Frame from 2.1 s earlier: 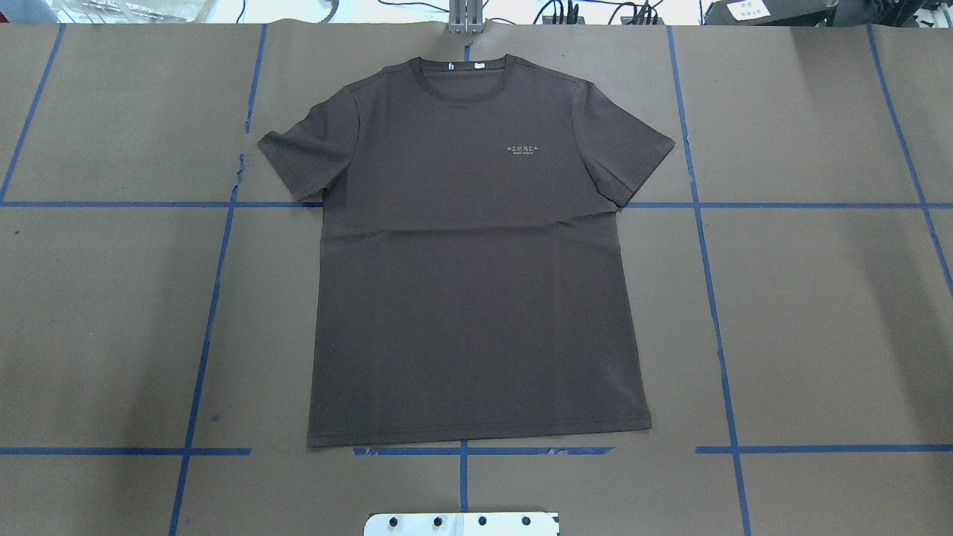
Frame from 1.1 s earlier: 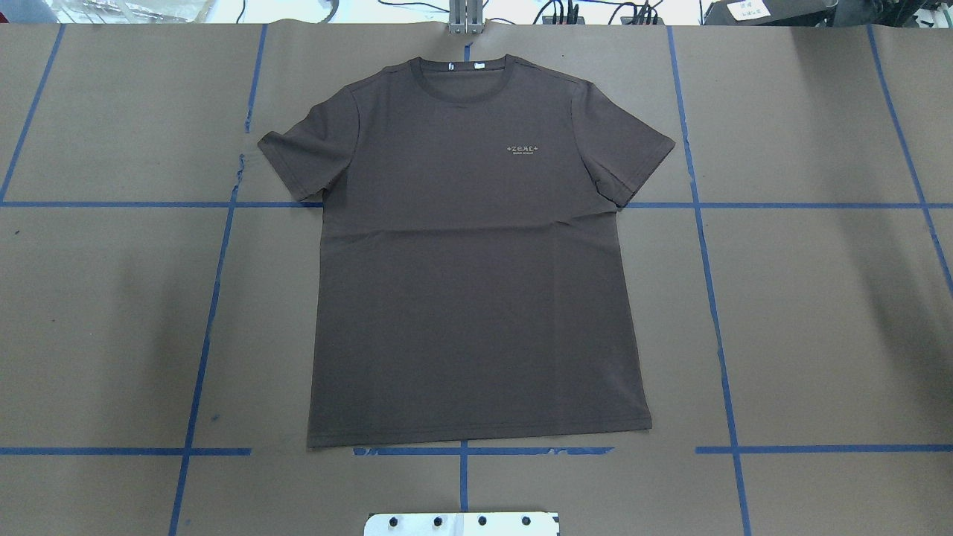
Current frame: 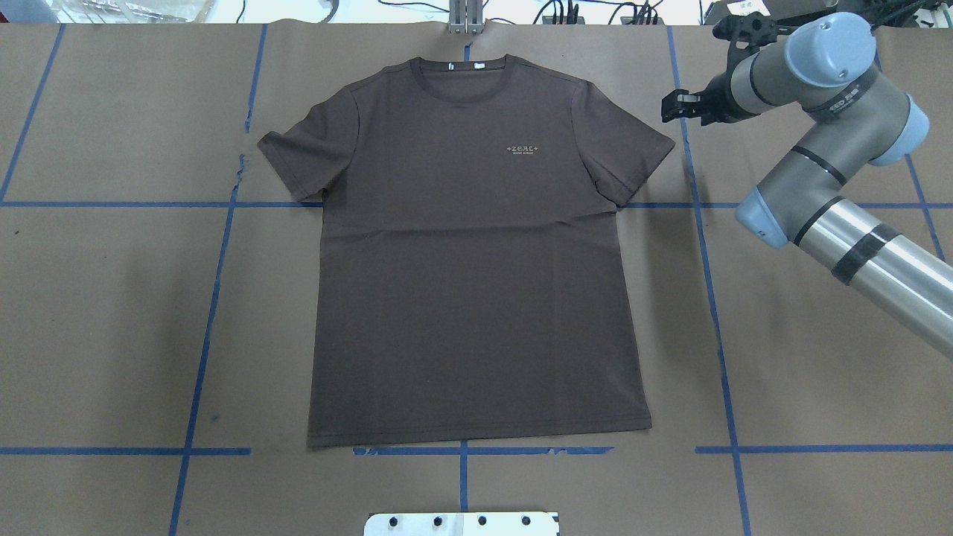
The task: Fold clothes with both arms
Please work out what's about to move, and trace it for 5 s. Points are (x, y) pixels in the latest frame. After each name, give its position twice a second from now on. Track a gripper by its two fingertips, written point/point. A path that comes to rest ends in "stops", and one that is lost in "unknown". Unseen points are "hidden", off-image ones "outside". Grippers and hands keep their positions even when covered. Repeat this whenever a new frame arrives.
robot's left gripper: outside outside outside outside outside outside outside outside outside outside outside/(10, 84)
robot's right gripper: (665, 117)/(702, 120) (653, 134)/(683, 135) (651, 140)/(680, 141) (652, 141)/(676, 142) (656, 142)/(672, 142) (649, 130)/(650, 131) (580, 134)/(581, 134) (546, 142)/(547, 142) (535, 137)/(536, 137) (512, 125)/(540, 132) (530, 90)/(582, 100)

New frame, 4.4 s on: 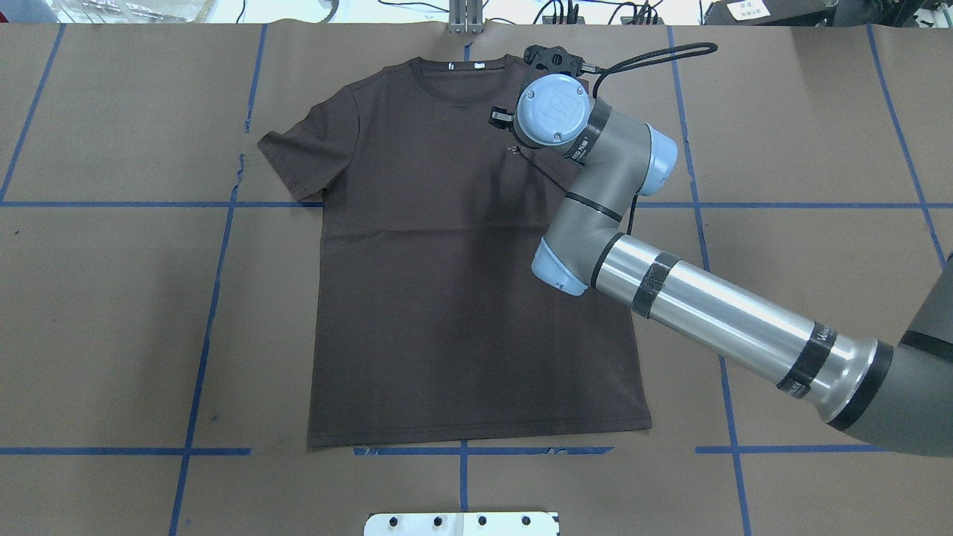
robot's left gripper: outside outside (92, 78)/(139, 92) (190, 99)/(225, 100) (231, 119)/(258, 119) (251, 134)/(275, 134) (252, 141)/(274, 142) (254, 144)/(275, 144) (268, 147)/(271, 147) (279, 144)/(280, 144) (311, 129)/(312, 129)
robot's right gripper: (517, 129)/(538, 134) (517, 97)/(568, 107) (627, 68)/(681, 70) (716, 70)/(768, 64) (723, 73)/(776, 67) (725, 75)/(777, 68) (726, 76)/(778, 69) stops

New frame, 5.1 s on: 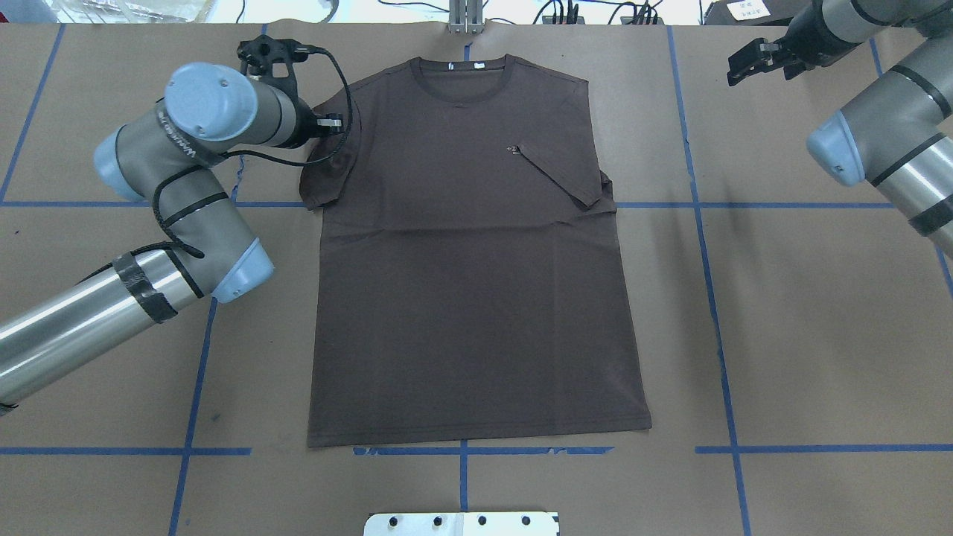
robot's left gripper: (326, 131)/(327, 131) (391, 142)/(392, 142) (378, 142)/(404, 142) (344, 164)/(397, 169) (332, 275)/(386, 277) (305, 379)/(356, 375) (304, 411)/(342, 408) (304, 425)/(340, 422) (313, 436)/(336, 435) (324, 438)/(326, 438) (328, 429)/(329, 429)
robot's right gripper: (731, 81)/(783, 75) (730, 79)/(782, 73) (720, 78)/(773, 75) (646, 138)/(700, 145) (625, 292)/(682, 302) (622, 342)/(679, 352) (621, 343)/(679, 353) (620, 343)/(678, 352) (620, 343)/(678, 351) (620, 341)/(678, 351) (614, 350)/(668, 359)

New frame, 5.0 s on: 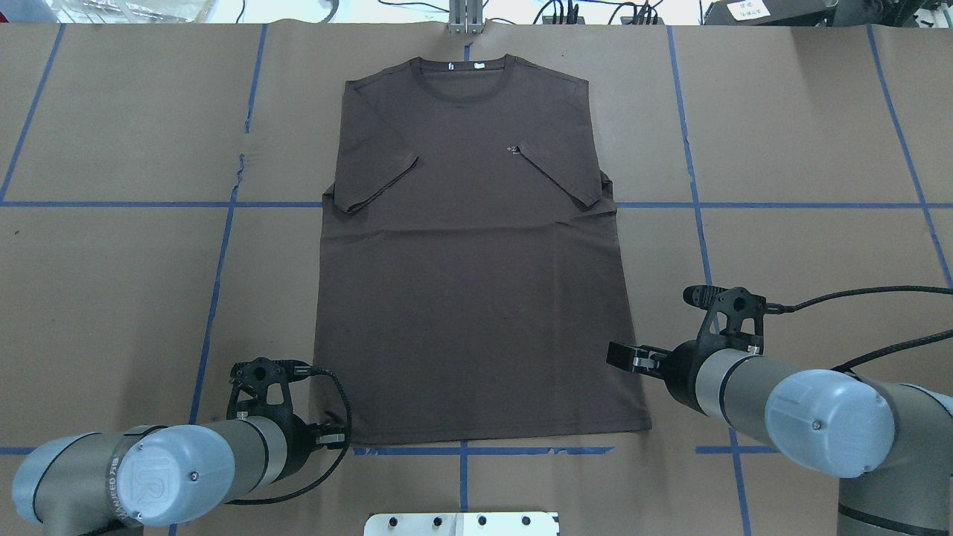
dark brown T-shirt: (474, 258) (474, 258) (474, 258) (474, 258) (474, 258) (474, 258) (474, 275) (476, 314) (473, 270) (471, 230) (469, 220)
robot's left gripper: (327, 430)/(329, 430) (331, 418)/(333, 418) (330, 416)/(332, 416) (329, 411)/(331, 411) (329, 409)/(331, 409) (329, 407)/(331, 407) (318, 418)/(320, 418) (300, 438)/(303, 438) (302, 277)/(304, 277) (306, 168)/(308, 168) (318, 134)/(320, 134)
robot's right gripper: (614, 349)/(669, 358) (613, 384)/(656, 391) (624, 403)/(663, 409) (628, 414)/(664, 419) (630, 418)/(657, 422) (639, 416)/(641, 417) (646, 420)/(647, 420) (668, 433)/(670, 433) (645, 323)/(647, 323) (647, 191)/(649, 191) (610, 139)/(611, 139)

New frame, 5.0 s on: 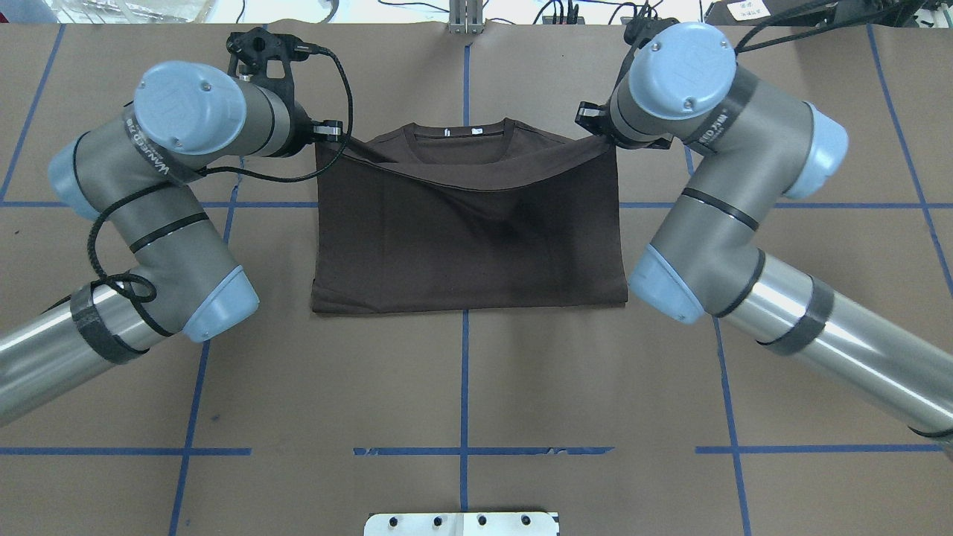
dark brown T-shirt: (469, 220) (467, 220) (465, 219) (465, 219) (465, 219) (464, 218) (463, 218) (449, 210) (422, 187) (410, 167) (401, 162)
robot's left gripper: (318, 134)/(320, 134) (321, 134)/(323, 134) (319, 138)/(324, 139) (301, 172)/(340, 177) (301, 266)/(342, 267) (313, 288)/(339, 288) (324, 289)/(328, 290) (304, 258)/(306, 258) (270, 149)/(272, 149) (279, 87)/(280, 87) (250, 80)/(286, 90)
robot's right gripper: (612, 140)/(613, 140) (603, 140)/(604, 140) (599, 143)/(609, 145) (572, 134)/(619, 143) (574, 135)/(625, 145) (574, 135)/(625, 144) (574, 135)/(625, 144) (575, 135)/(626, 145) (575, 135)/(626, 145) (563, 131)/(615, 142) (524, 146)/(575, 157)

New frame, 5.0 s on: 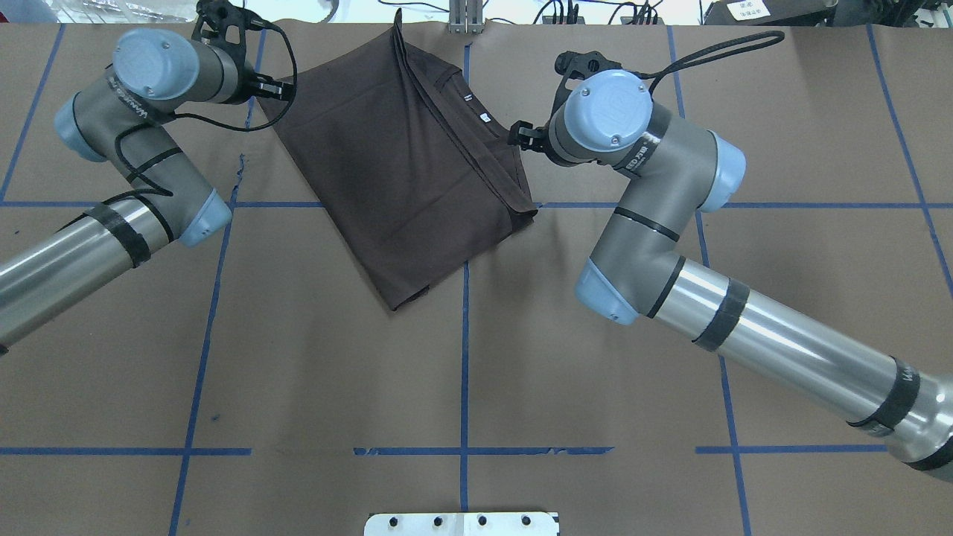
dark brown T-shirt: (401, 162) (401, 162) (401, 162) (403, 162) (406, 163) (413, 171) (434, 215) (455, 259) (463, 271) (470, 278) (472, 281)
robot's right gripper: (527, 146)/(578, 157) (488, 152)/(527, 160) (496, 164)/(524, 167) (502, 167)/(528, 170) (511, 166)/(518, 167) (507, 166)/(508, 166) (510, 247)/(511, 247) (534, 320)/(535, 320) (557, 334)/(563, 334) (536, 339)/(587, 335) (518, 371)/(570, 359)

